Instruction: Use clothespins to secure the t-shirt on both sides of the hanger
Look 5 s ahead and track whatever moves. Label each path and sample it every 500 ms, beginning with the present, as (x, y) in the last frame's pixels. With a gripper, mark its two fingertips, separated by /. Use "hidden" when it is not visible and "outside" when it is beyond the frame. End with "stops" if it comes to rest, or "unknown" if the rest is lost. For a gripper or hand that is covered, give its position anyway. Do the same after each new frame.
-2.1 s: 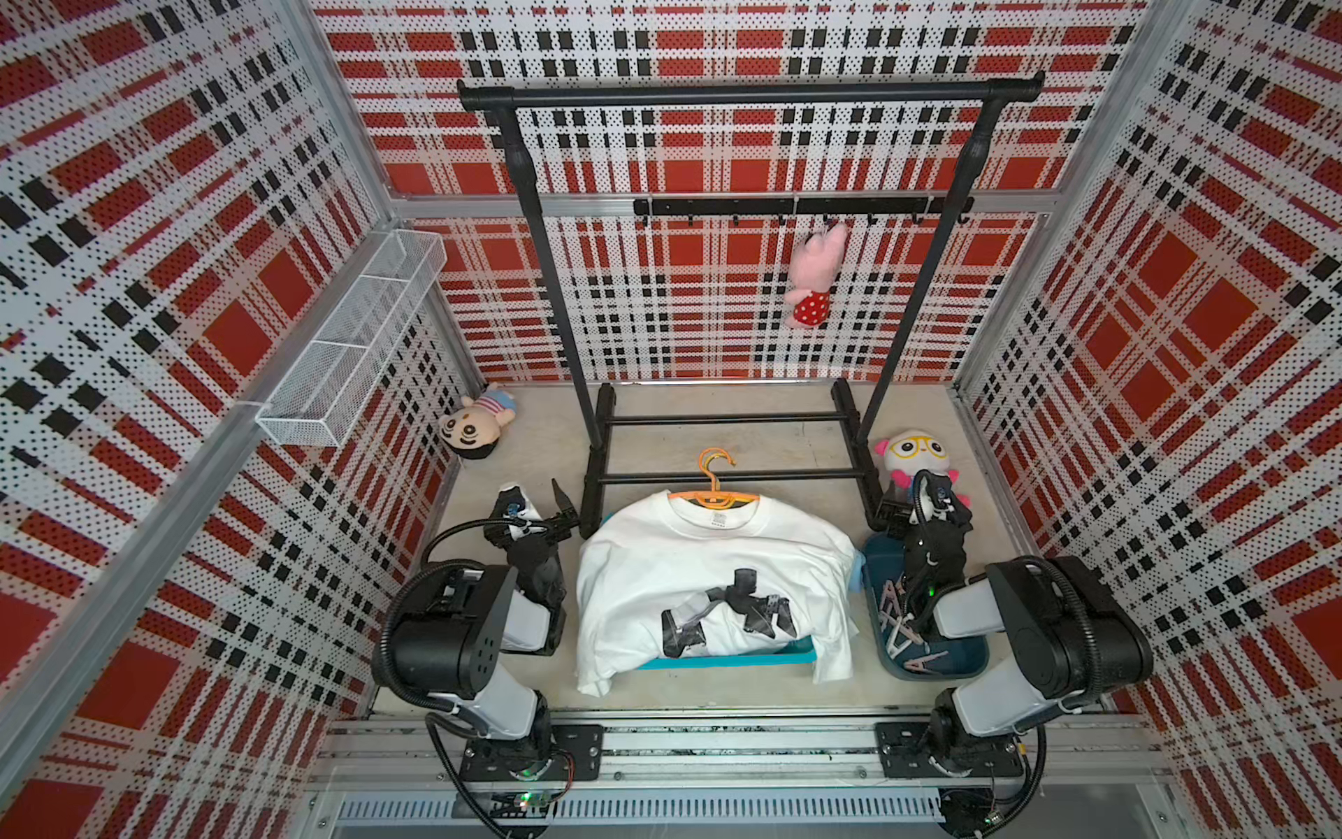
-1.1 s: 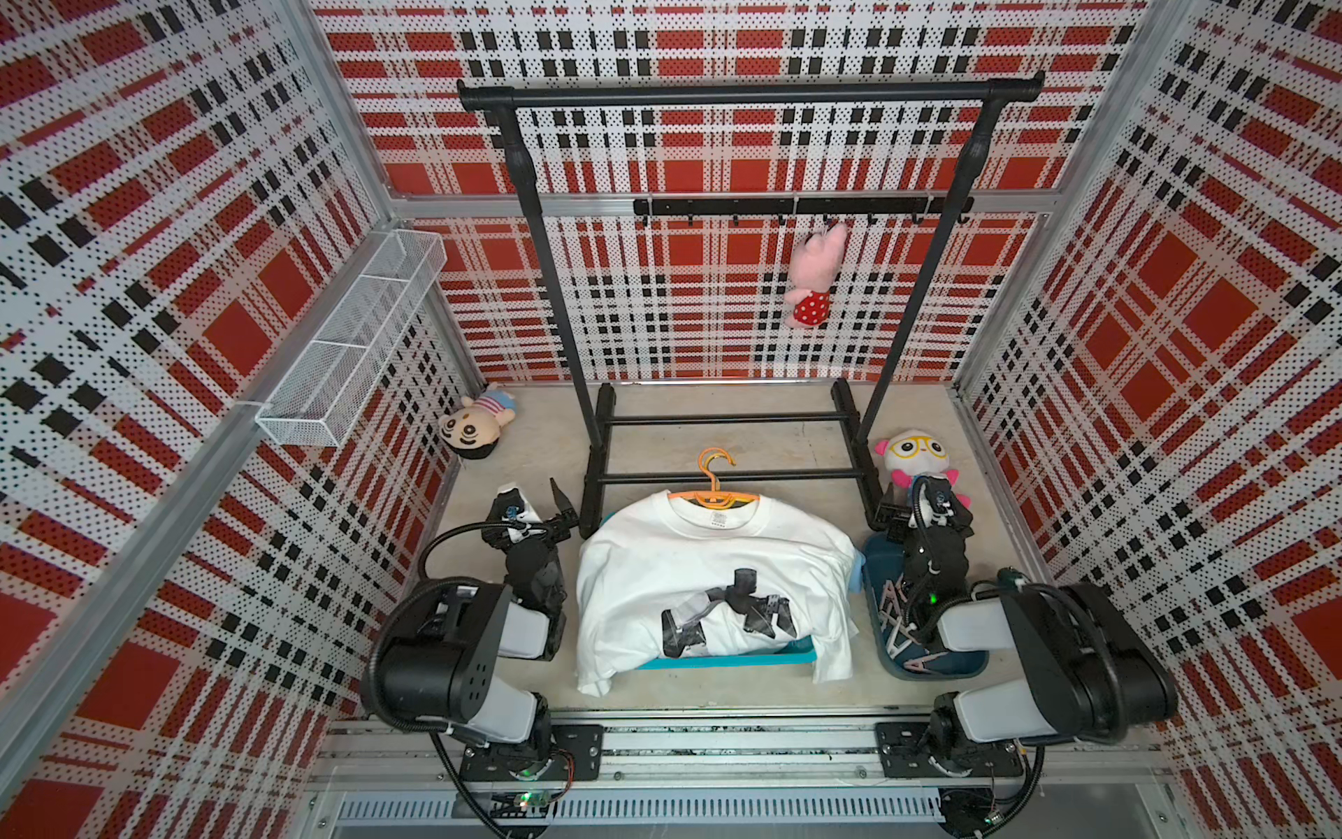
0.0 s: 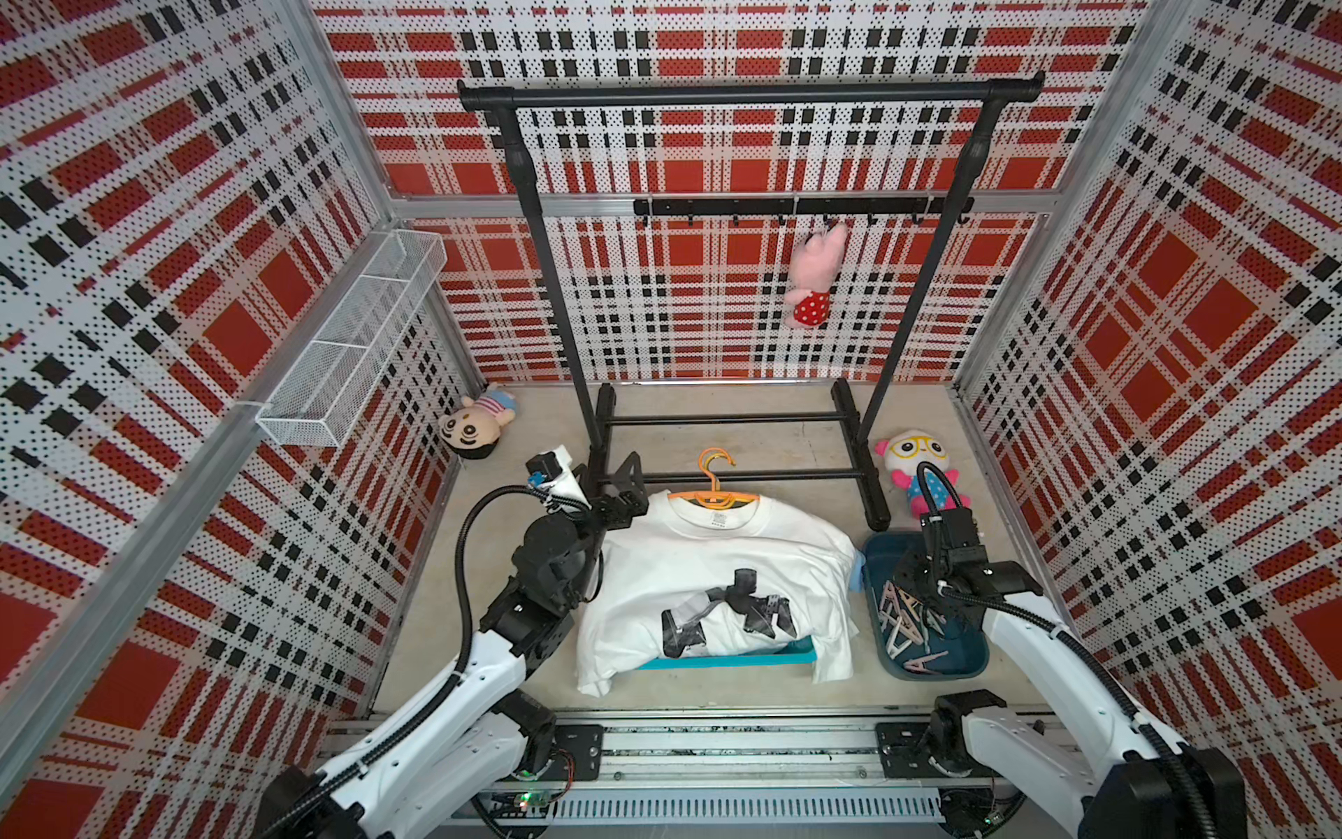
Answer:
pink clothespin: (906, 585) (906, 585) (906, 585) (906, 585) (906, 585) (906, 585) (907, 583) (890, 551) (859, 502) (826, 472) (816, 471)
robot's left gripper: (587, 465)/(638, 456) (600, 469)/(653, 463) (601, 471)/(653, 466) (599, 471)/(652, 467) (600, 472)/(652, 467) (600, 473)/(653, 469) (602, 473)/(654, 470) (629, 453)/(686, 462) (752, 510)/(797, 555) (785, 518)/(826, 545) (796, 492)/(829, 509)
robot's right gripper: (901, 571)/(921, 585) (909, 568)/(921, 576) (912, 562)/(921, 568) (907, 560)/(913, 564) (907, 568)/(914, 574) (908, 567)/(917, 573) (914, 566)/(917, 568) (920, 548)/(923, 549) (888, 478)/(890, 479) (820, 457)/(821, 457) (809, 458)/(811, 457)

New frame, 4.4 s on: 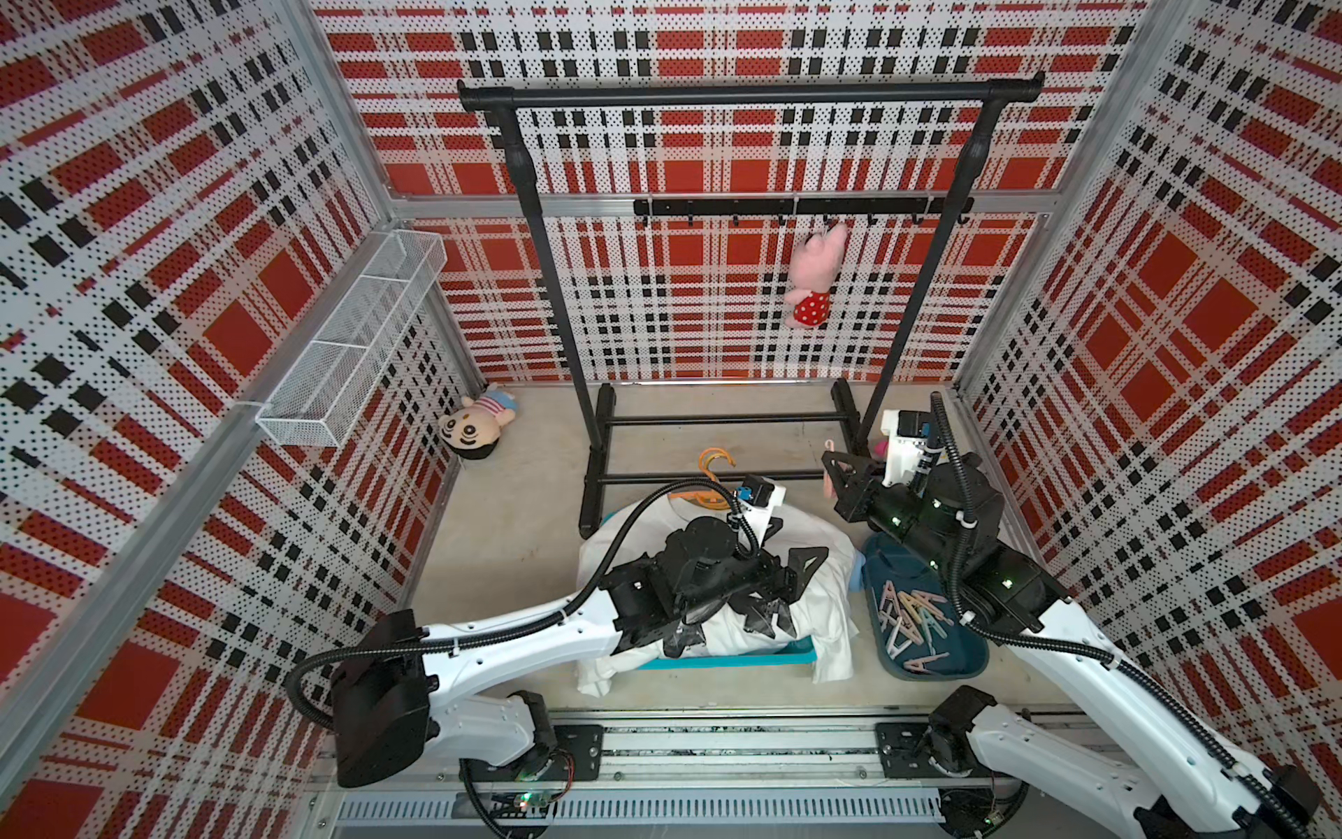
pink clothespin: (828, 472) (818, 471) (808, 470) (802, 468) (802, 471) (808, 476) (814, 481) (812, 494) (812, 497) (807, 494) (817, 492)
robot's left gripper: (783, 522)/(825, 551) (795, 494)/(831, 514) (795, 487)/(823, 501) (801, 487)/(818, 496) (799, 486)/(808, 490) (774, 483)/(783, 490) (793, 494)/(801, 503) (795, 494)/(804, 503) (795, 494)/(804, 503) (787, 489)/(812, 517) (739, 465)/(777, 498)
robot's right gripper: (825, 455)/(827, 455) (813, 457)/(814, 457) (805, 460)/(807, 460) (798, 463)/(800, 463) (793, 462)/(801, 460) (813, 465)/(858, 462) (797, 483)/(825, 474) (788, 481)/(808, 478) (793, 477)/(807, 474) (802, 472)/(809, 472) (823, 467)/(829, 468)

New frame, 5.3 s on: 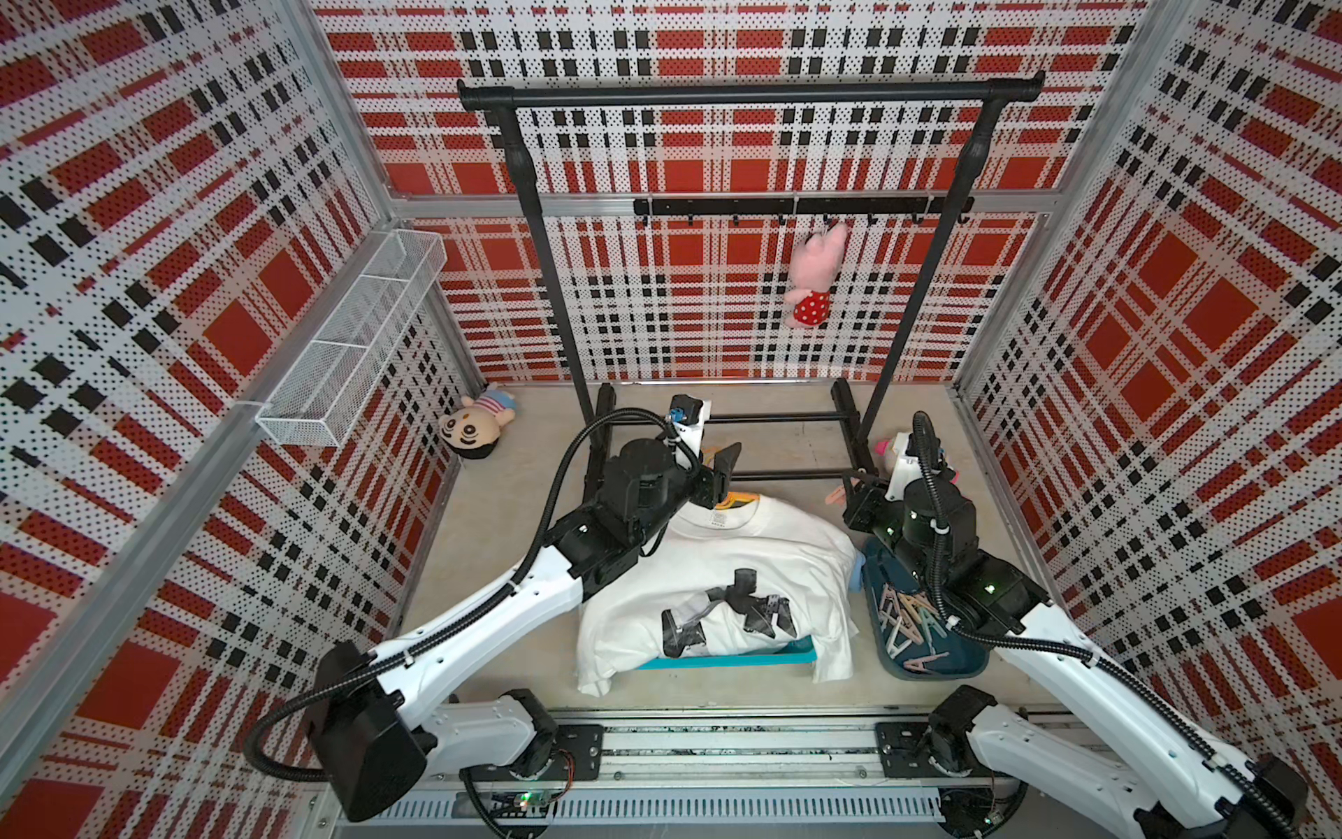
orange hanger: (715, 497) (715, 497) (715, 497) (716, 497) (718, 494) (720, 479) (713, 467) stops
pink clothespin: (839, 493) (839, 500) (840, 503) (841, 505) (842, 502) (840, 489) (818, 487) (807, 479) (809, 470) (810, 480) (816, 480)
robot's left gripper: (700, 431)/(735, 444) (689, 461)/(718, 466) (691, 452)/(714, 455) (695, 455)/(712, 458) (708, 451)/(715, 453) (714, 424)/(721, 426) (683, 419)/(690, 422) (687, 411)/(694, 414) (697, 413)/(704, 417) stops
robot's right gripper: (847, 474)/(852, 476) (850, 480)/(856, 481) (849, 482)/(854, 483) (848, 485)/(854, 486) (849, 483)/(855, 484) (845, 470)/(851, 467) (814, 470)/(819, 465) (810, 460)/(812, 453) (813, 453)/(815, 447) (812, 469)/(812, 462) (820, 464)/(821, 457)

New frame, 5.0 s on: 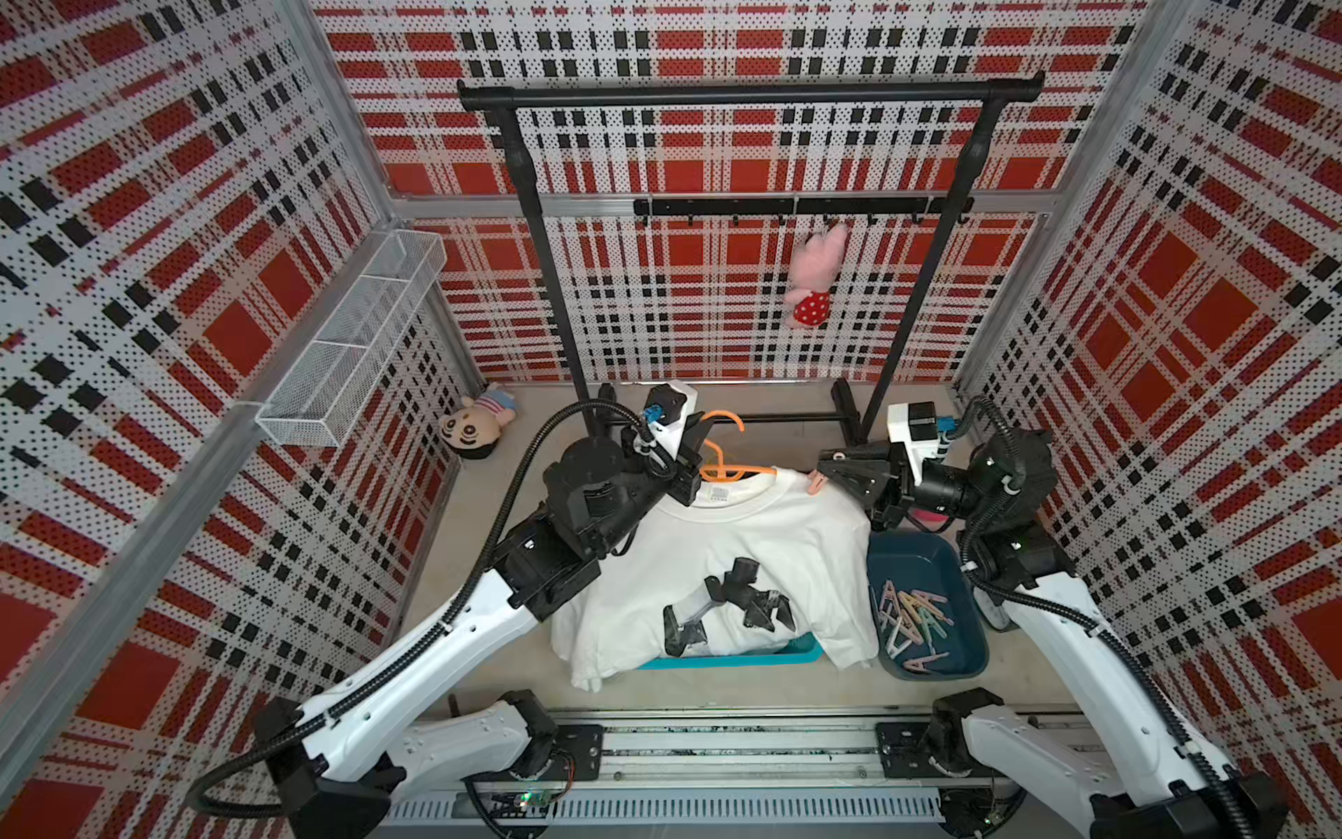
pink clothespin: (816, 480) (816, 487) (816, 493) (815, 492) (814, 480) (799, 466) (790, 473) stops
robot's left gripper: (704, 416)/(711, 420) (713, 419)/(720, 423) (716, 422)/(723, 427) (716, 423)/(722, 427) (714, 423)/(720, 427) (702, 418)/(708, 421) (705, 433)/(710, 435) (686, 426)/(707, 432) (666, 416)/(697, 425) (667, 423)/(697, 434) (666, 427)/(696, 438)
robot's right gripper: (820, 464)/(821, 457) (821, 464)/(822, 457) (819, 478)/(819, 471) (820, 480)/(819, 469) (825, 474)/(829, 432) (903, 415)/(932, 419) (902, 562)/(921, 581) (900, 529)/(920, 542) (919, 506)/(938, 504) (901, 561)/(918, 545) (906, 608)/(918, 587)

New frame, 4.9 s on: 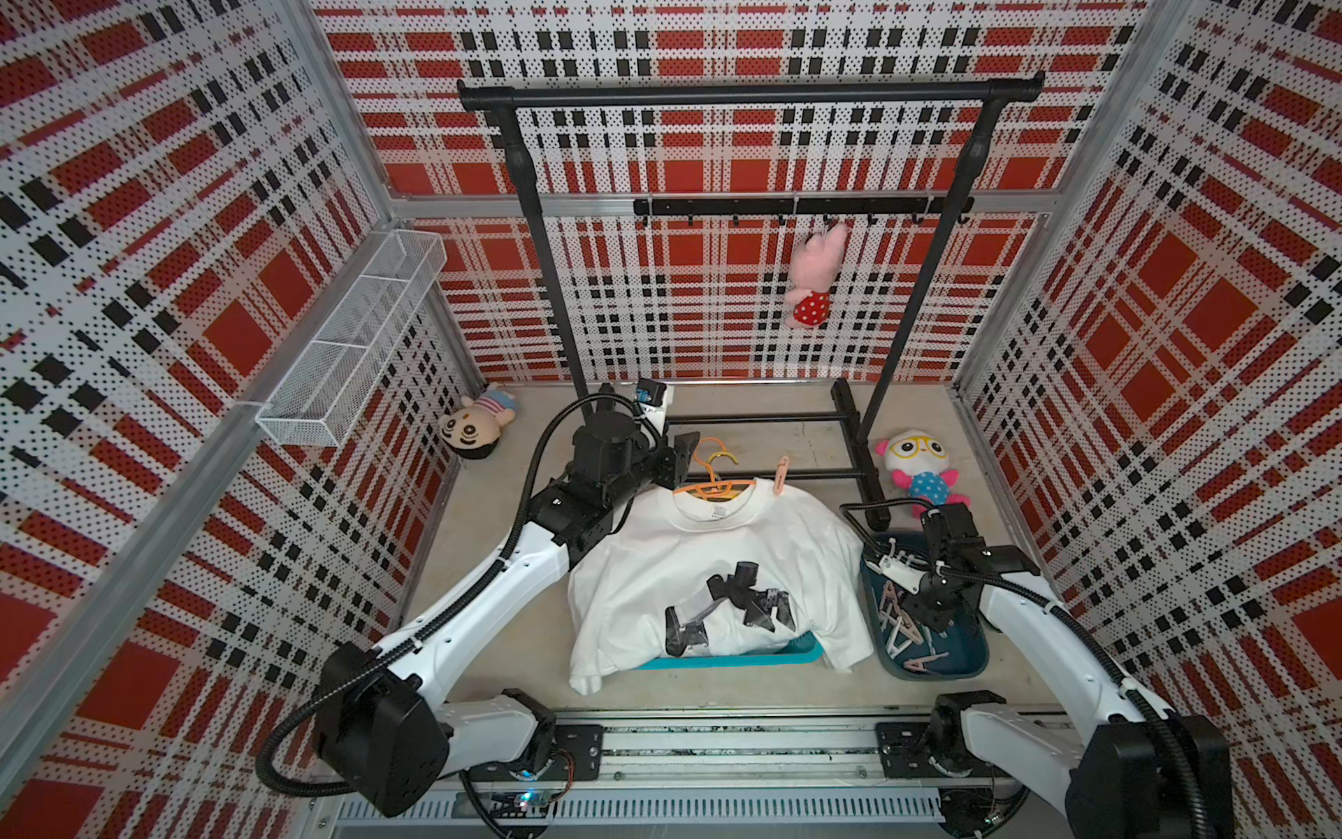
pink clothespin: (889, 600) (889, 600) (889, 600) (889, 600) (889, 600) (889, 600) (889, 600) (887, 596) (856, 553) (822, 527) (793, 540)
robot's left gripper: (667, 426)/(697, 437) (662, 426)/(692, 436) (663, 427)/(693, 438) (663, 427)/(692, 438) (662, 427)/(692, 437) (657, 425)/(687, 435) (654, 422)/(685, 432) (658, 422)/(688, 433) (708, 476)/(730, 511) (766, 515)/(767, 546) (781, 524)/(770, 553)
robot's right gripper: (908, 611)/(920, 590) (891, 605)/(901, 587) (893, 598)/(903, 584) (894, 591)/(907, 577) (898, 585)/(908, 577) (895, 588)/(906, 580) (894, 583)/(896, 582) (898, 573)/(899, 572) (877, 514)/(879, 512) (825, 526)/(826, 525) (798, 540)/(799, 538)

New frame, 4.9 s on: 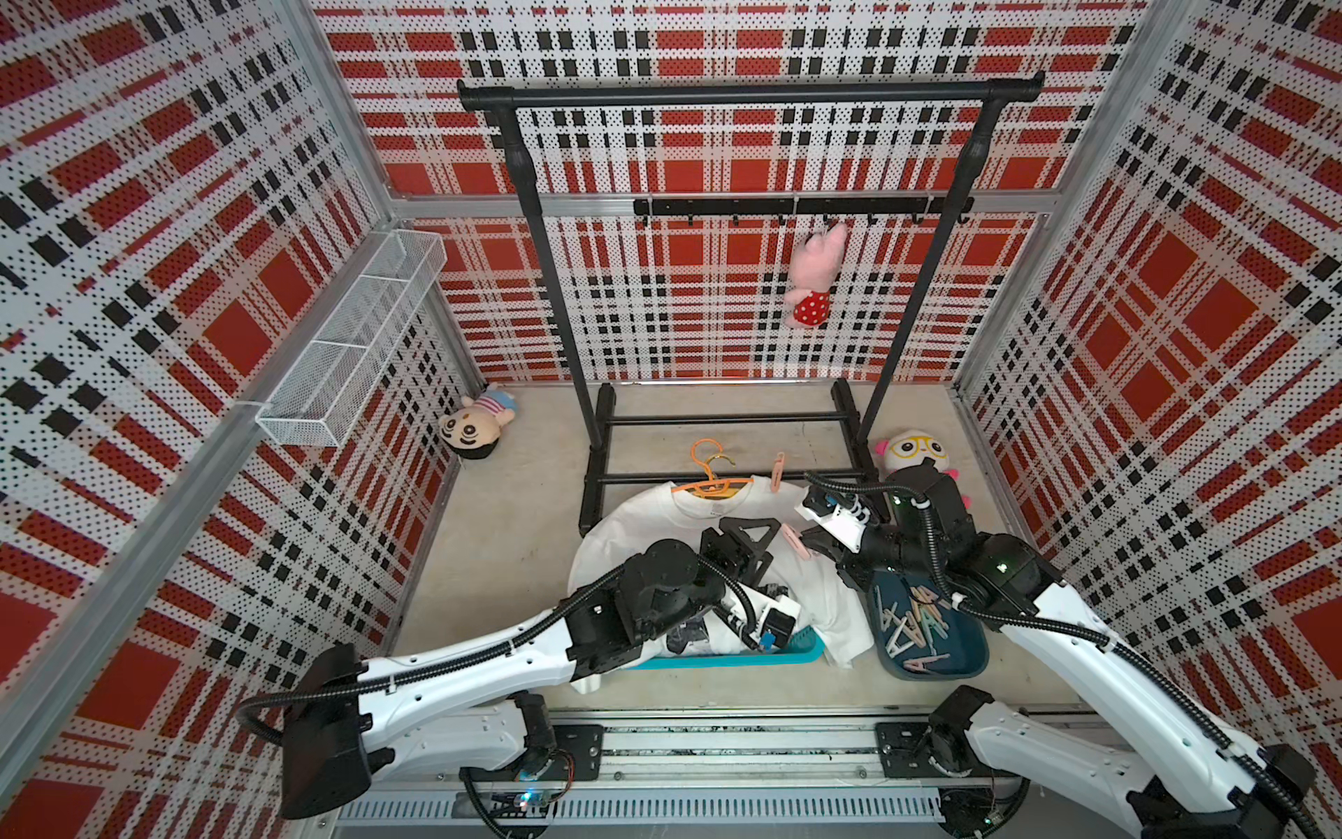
pink clothespin: (795, 541) (788, 537) (790, 545) (791, 549) (789, 551) (782, 547) (766, 497) (760, 445) stops
robot's left gripper: (779, 525)/(769, 555) (781, 523)/(769, 549) (779, 526)/(768, 546) (779, 527)/(769, 547) (778, 532)/(774, 541) (772, 530)/(769, 538) (746, 500)/(751, 510) (739, 449)/(748, 457) (747, 459)/(757, 467) stops
robot's right gripper: (801, 540)/(802, 538) (793, 530)/(794, 528) (795, 535)/(795, 533) (794, 539)/(794, 537) (791, 544)/(791, 542) (789, 542)/(795, 510) (838, 442)/(874, 417) (811, 403)/(839, 398) (764, 427)/(793, 426) (746, 438)/(772, 437) (749, 436)/(764, 437)

